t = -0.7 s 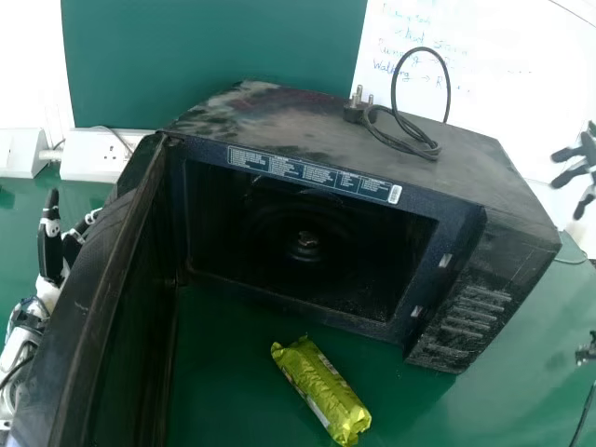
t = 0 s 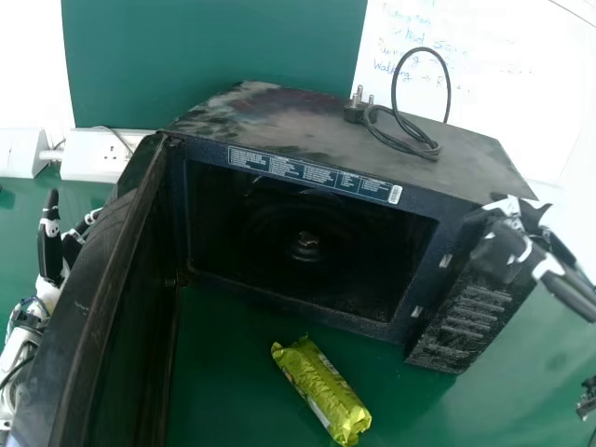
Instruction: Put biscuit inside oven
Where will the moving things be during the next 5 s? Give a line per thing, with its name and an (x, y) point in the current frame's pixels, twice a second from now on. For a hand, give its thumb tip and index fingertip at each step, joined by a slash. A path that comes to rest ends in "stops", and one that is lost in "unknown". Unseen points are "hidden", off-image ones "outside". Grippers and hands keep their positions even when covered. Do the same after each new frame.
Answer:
right robot hand: (533, 266)/(473, 259) (458, 282)/(430, 266) (387, 304)/(389, 280) (348, 341)/(369, 314) (327, 367)/(358, 343) (313, 385)/(351, 364) (310, 391)/(349, 374) (305, 395)/(343, 377) (297, 393)/(337, 369) (290, 393)/(333, 365) (283, 397)/(330, 366)

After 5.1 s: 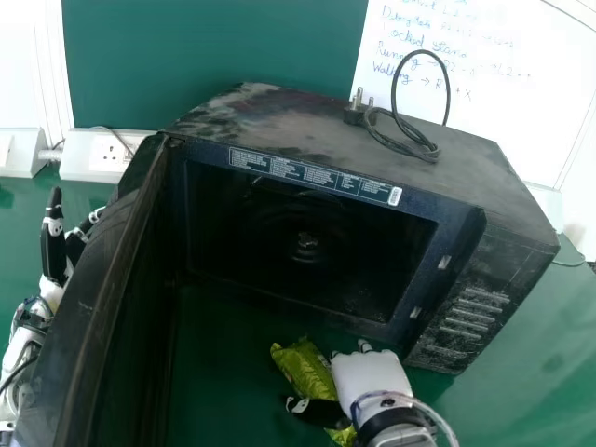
yellow-green biscuit packet: (321, 390) (319, 392) (318, 387) (312, 383) (307, 349) (303, 309) (295, 274) (281, 259) (279, 247) (282, 238) (287, 234)
right robot hand: (282, 399)/(330, 367) (287, 393)/(327, 369) (292, 379)/(324, 366) (289, 369)/(323, 361) (285, 334)/(320, 327) (281, 293)/(317, 286) (274, 259)/(311, 251) (262, 250)/(294, 239) (261, 240)/(289, 227) (266, 231)/(295, 214) (272, 223)/(302, 201)

